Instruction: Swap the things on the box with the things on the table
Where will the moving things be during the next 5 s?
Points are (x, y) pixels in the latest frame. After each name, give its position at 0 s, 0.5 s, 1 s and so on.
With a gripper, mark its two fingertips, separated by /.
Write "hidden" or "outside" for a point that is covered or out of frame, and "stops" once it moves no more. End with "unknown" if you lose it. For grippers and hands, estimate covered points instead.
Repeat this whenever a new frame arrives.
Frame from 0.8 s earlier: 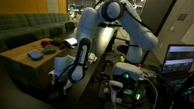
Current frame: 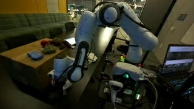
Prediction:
black rectangular eraser: (56, 96) (56, 96) (56, 96) (56, 95) (56, 93) (57, 83) (54, 70) (46, 54) (40, 44) (35, 44) (34, 46)
gripper: (59, 90)/(61, 98) (58, 90)/(59, 99) (57, 92)/(58, 98) (56, 92)/(57, 98) (56, 90)/(56, 96) (57, 81)/(57, 86) (56, 69)/(55, 73) (48, 53)/(45, 56) (40, 42)/(36, 45) (36, 43)/(31, 45) (35, 45)/(31, 47)

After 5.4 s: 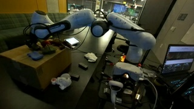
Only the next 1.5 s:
gripper: (35, 45)/(30, 47) (36, 41)/(28, 44) (38, 35)/(30, 38) (46, 28)/(38, 31)

